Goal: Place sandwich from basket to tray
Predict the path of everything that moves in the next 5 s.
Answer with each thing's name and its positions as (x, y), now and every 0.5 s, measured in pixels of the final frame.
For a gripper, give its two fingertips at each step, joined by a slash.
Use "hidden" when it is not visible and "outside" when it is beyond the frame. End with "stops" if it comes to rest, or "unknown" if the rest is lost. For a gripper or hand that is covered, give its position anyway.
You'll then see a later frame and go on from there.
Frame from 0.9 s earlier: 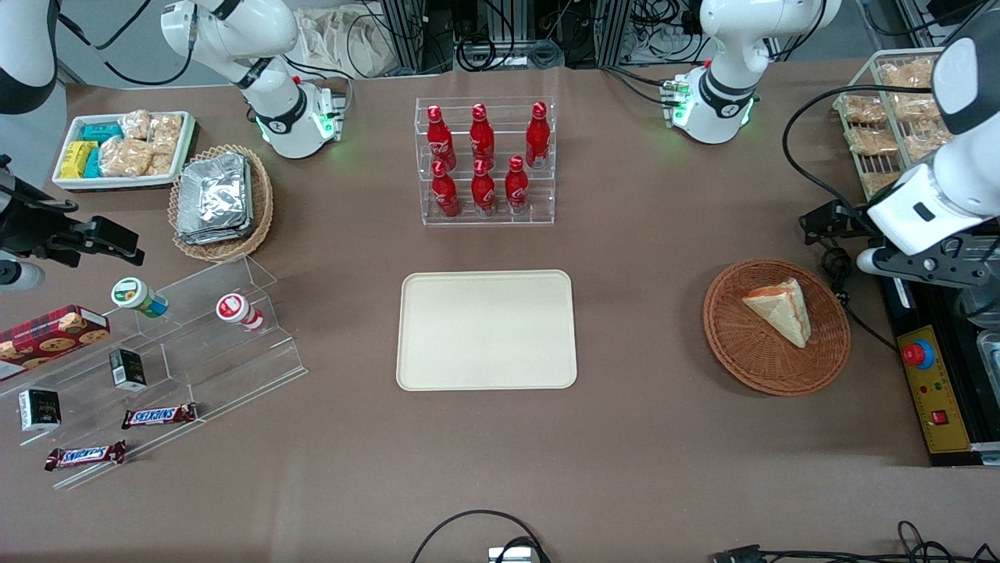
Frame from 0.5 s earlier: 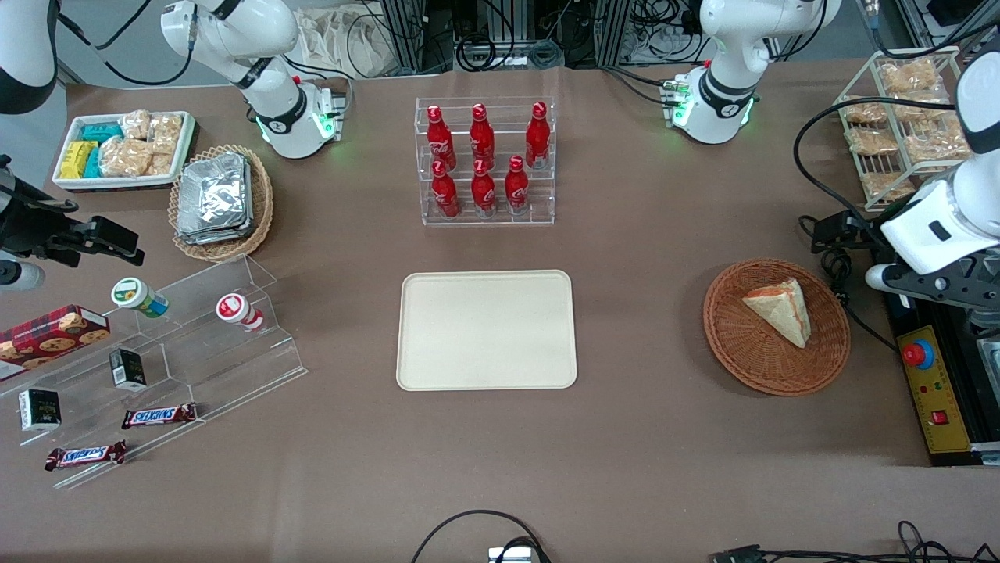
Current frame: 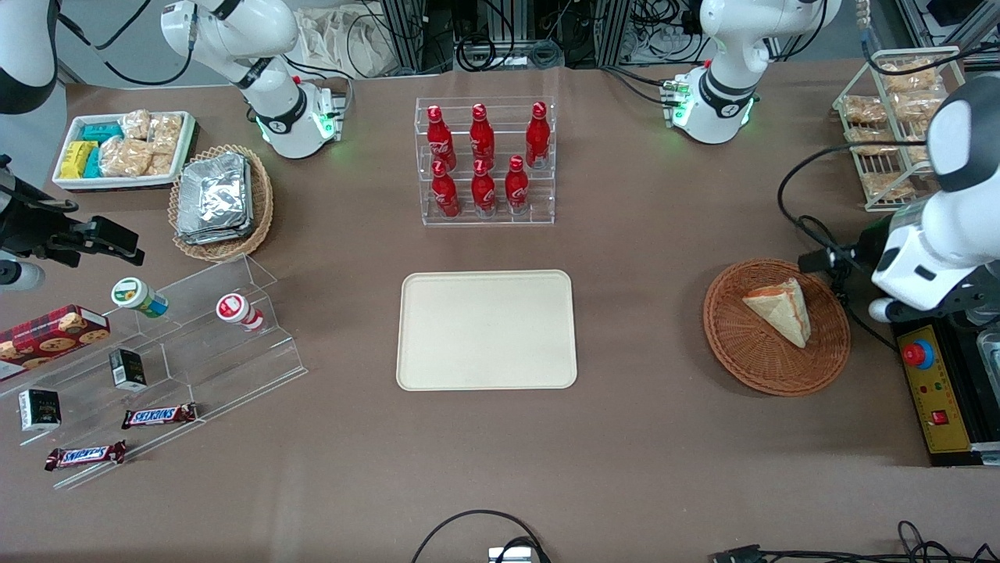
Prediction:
triangular wrapped sandwich: (781, 310) (781, 310) (781, 310) (781, 310) (782, 310) (790, 319) (719, 329) (605, 342) (551, 347) (542, 346) (542, 346)
gripper: (804, 266)/(858, 255) (785, 297)/(819, 273) (773, 300)/(804, 275) (774, 301)/(804, 275) (770, 309)/(789, 289) (796, 306)/(806, 296) (722, 308)/(732, 305) (590, 318)/(599, 317) (544, 328)/(553, 327) (536, 327)/(555, 326) (536, 339)/(581, 334)

